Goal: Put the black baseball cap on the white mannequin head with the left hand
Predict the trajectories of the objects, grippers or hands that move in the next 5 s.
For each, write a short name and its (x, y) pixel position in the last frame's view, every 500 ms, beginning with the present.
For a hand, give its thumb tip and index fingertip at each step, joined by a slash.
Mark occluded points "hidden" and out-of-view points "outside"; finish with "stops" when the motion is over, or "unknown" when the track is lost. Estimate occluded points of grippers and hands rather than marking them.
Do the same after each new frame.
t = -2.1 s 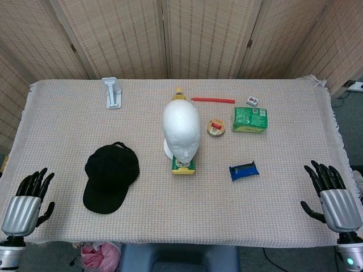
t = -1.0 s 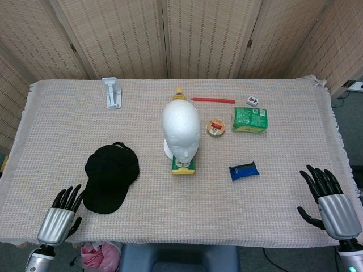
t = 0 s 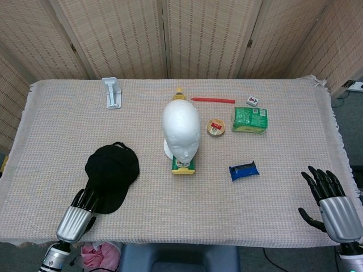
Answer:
black baseball cap: (111, 177) (112, 176) (112, 176) (112, 176) (112, 176) (112, 176) (112, 176) (113, 175) (113, 174) (113, 171) (110, 165)
left robot hand: (95, 217)/(100, 195) (97, 215)/(102, 193) (97, 215)/(102, 193) (98, 216)/(103, 196) (99, 214)/(105, 198) (100, 214)/(105, 199) (100, 211)/(105, 198) (101, 209)/(106, 197) (102, 207)/(106, 196) (100, 202)/(102, 193) (96, 197)/(96, 189)

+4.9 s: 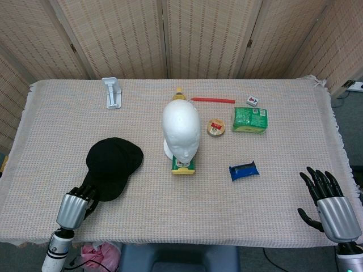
black baseball cap: (112, 167) (103, 158) (106, 158) (103, 163) (97, 156) (92, 143) (90, 124) (108, 107) (127, 91) (148, 84) (162, 79)
left robot hand: (97, 198)/(98, 190) (92, 191)/(90, 185) (88, 187)/(86, 181) (75, 181)/(74, 175) (68, 177)/(65, 170) (61, 170)/(58, 162) (59, 153)/(55, 145) (79, 130)/(76, 122) (101, 110)/(99, 102) (126, 99)/(125, 91) (141, 91)/(141, 83)
right robot hand: (298, 209)/(300, 173) (299, 209)/(301, 173) (299, 209)/(300, 173) (299, 209)/(300, 173) (299, 208)/(301, 172) (300, 207)/(302, 171) (302, 205)/(304, 168) (304, 202)/(307, 165) (306, 199)/(309, 163) (307, 196)/(310, 161) (308, 194)/(311, 159)

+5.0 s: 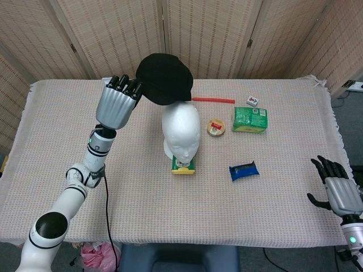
black baseball cap: (162, 79) (171, 76) (171, 74) (172, 90) (169, 105) (171, 117) (175, 126) (177, 130) (178, 132) stops
left robot hand: (141, 91)/(141, 83) (149, 82)/(151, 72) (149, 88)/(152, 78) (149, 110)/(152, 100) (147, 130)/(150, 121) (152, 145)/(155, 136) (156, 152)/(160, 142) (153, 152)/(158, 140) (147, 151)/(155, 131) (109, 165)/(117, 140) (79, 177)/(76, 144)
right robot hand: (308, 194)/(311, 159) (309, 192)/(312, 158) (306, 194)/(308, 160) (303, 200)/(304, 165) (302, 205)/(301, 169) (302, 208)/(301, 171) (302, 208)/(301, 171) (301, 208)/(299, 173) (301, 207)/(299, 172) (299, 207)/(297, 173) (306, 201)/(307, 167)

